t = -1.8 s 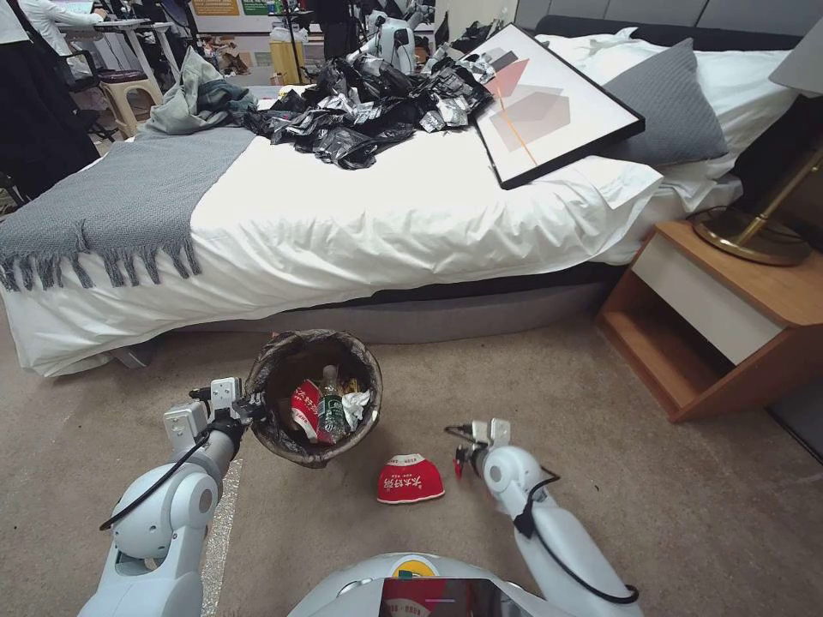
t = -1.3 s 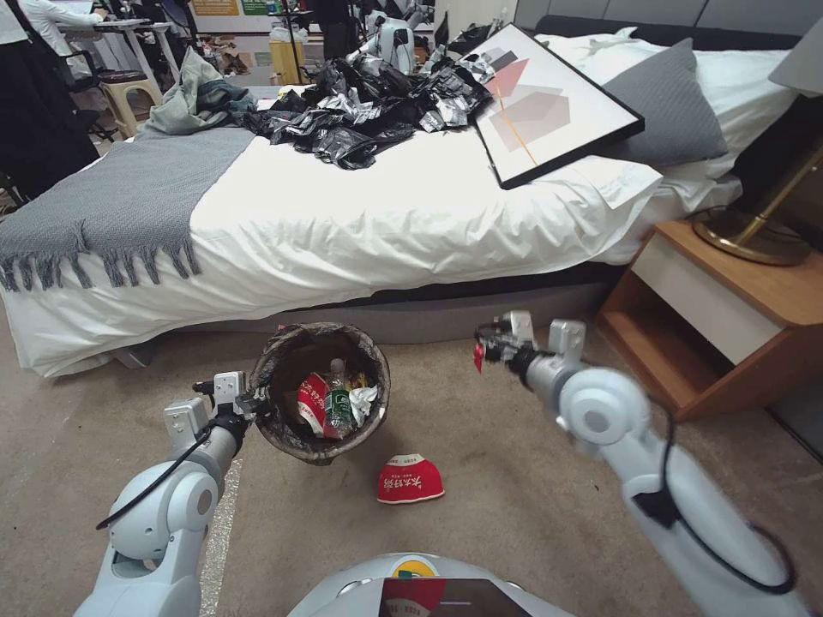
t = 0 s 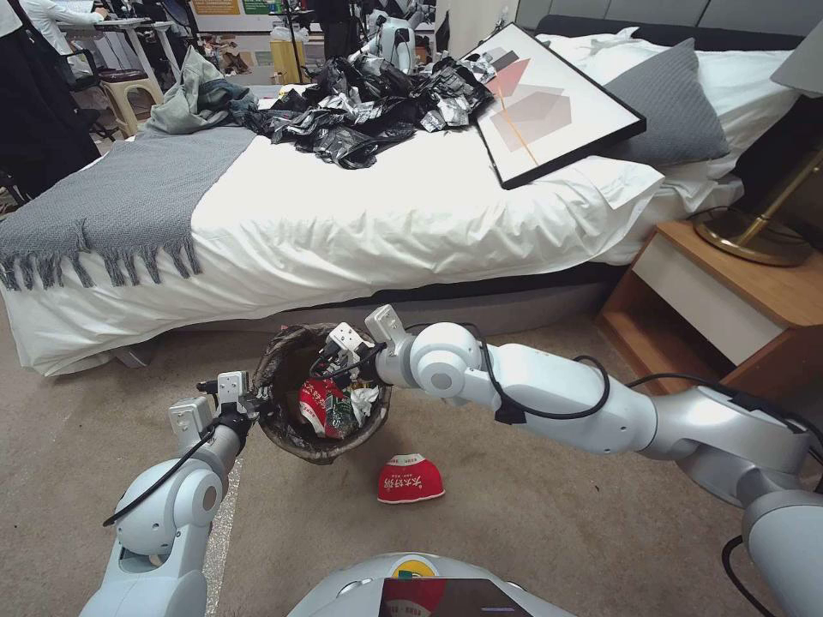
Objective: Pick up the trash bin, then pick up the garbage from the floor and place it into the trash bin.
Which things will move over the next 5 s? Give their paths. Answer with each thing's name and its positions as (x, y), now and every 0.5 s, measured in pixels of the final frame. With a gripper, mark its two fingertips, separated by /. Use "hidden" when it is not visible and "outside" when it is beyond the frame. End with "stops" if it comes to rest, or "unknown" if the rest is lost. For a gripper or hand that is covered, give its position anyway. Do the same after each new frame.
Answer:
flattened red paper cup: (410, 479) (410, 479) (410, 479) (410, 479) (410, 479) (414, 479) (430, 481) (443, 484) stops
robot's right gripper: (317, 367)/(317, 368) (313, 341)/(292, 356) (324, 279)/(280, 295) (540, 231)/(489, 239) (597, 329)/(544, 326) (590, 319)/(537, 317) (592, 321)/(538, 320) (571, 309)/(519, 313) (488, 361)/(456, 385) (444, 384)/(417, 414) (428, 418)/(403, 452)

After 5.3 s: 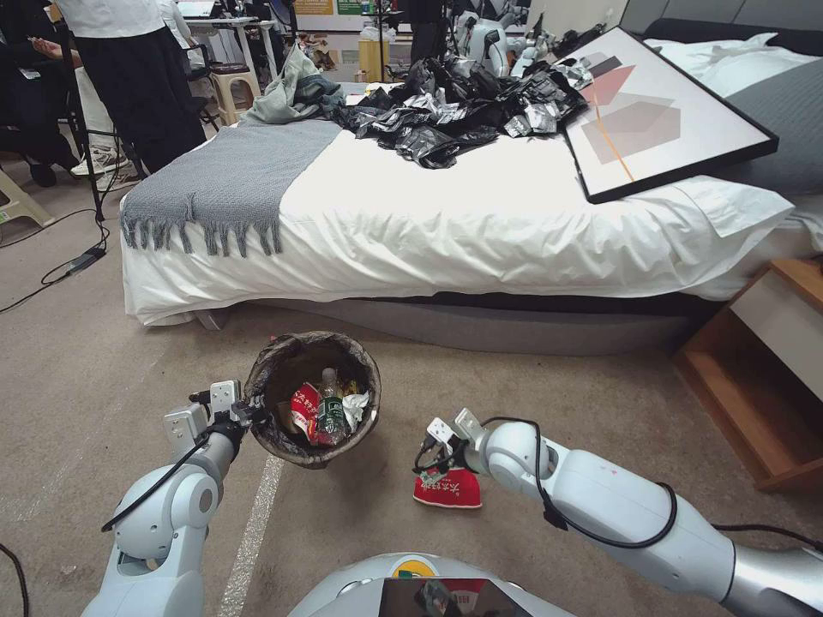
flattened red paper cup: (446, 485) (446, 485) (446, 484) (446, 482) (440, 477) (435, 460) (410, 388) (328, 308) (294, 328) (304, 358) (303, 386)
robot's right gripper: (439, 435)/(413, 469) (454, 451)/(427, 484) (456, 449)/(431, 480) (453, 463)/(432, 491) (446, 463)/(439, 473) (442, 463)/(442, 464) (420, 392)/(419, 393) (338, 276)/(337, 277) (296, 332)/(295, 333) (314, 350)/(313, 351) (309, 342)/(290, 361)

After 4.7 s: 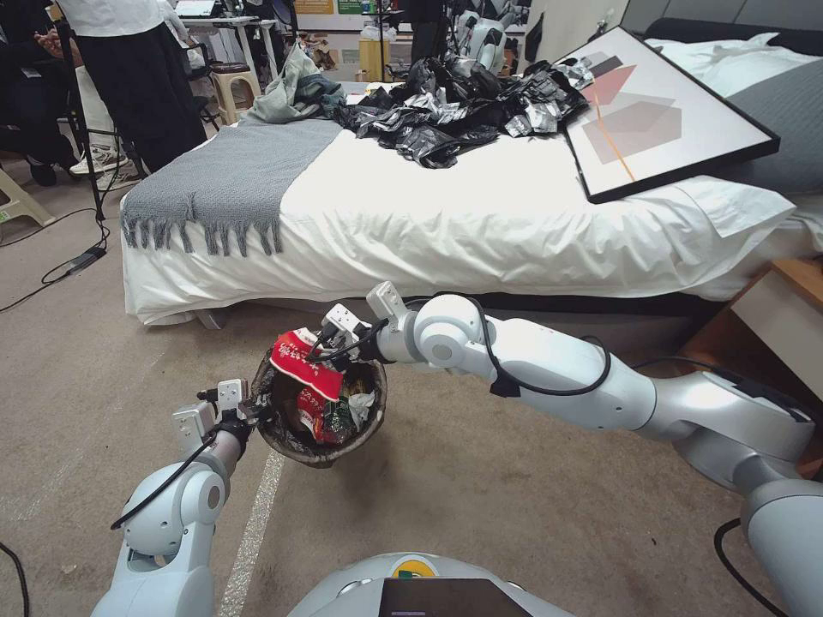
flattened red paper cup: (307, 362) (300, 402) (297, 400) (297, 399) (296, 399) (294, 400) stops
robot's right gripper: (308, 349)/(301, 356) (317, 335)/(291, 361) (352, 254)/(312, 285) (608, 202)/(545, 215) (660, 317)/(595, 311) (644, 329)/(582, 322) (629, 332)/(568, 325) (617, 330)/(558, 325) (613, 333)/(555, 328) (610, 333)/(552, 329) (607, 335)/(550, 331)

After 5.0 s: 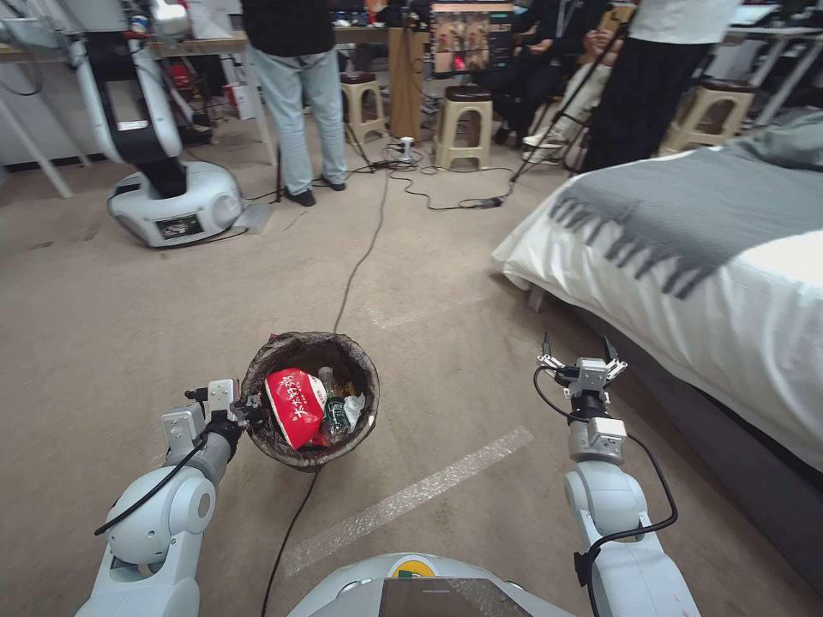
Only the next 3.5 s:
trash bin with dark liner: (312, 400) (302, 389) (285, 389) (277, 396) stops
flattened red paper cup: (296, 406) (289, 398) (275, 402) (268, 403) (265, 404) (267, 397) stops
robot's left gripper: (261, 382)/(261, 381) (264, 382)/(264, 382) (239, 387)/(239, 387) (234, 409)/(234, 409) (226, 418)/(236, 411) (195, 358)/(241, 343) (186, 335)/(251, 332) (198, 391)/(257, 385)
robot's right gripper: (607, 335)/(550, 331) (604, 336)/(548, 332) (598, 340)/(542, 336) (592, 349)/(537, 345) (589, 352)/(534, 348) (590, 350)/(536, 346) (591, 346)/(535, 342) (584, 354)/(528, 350)

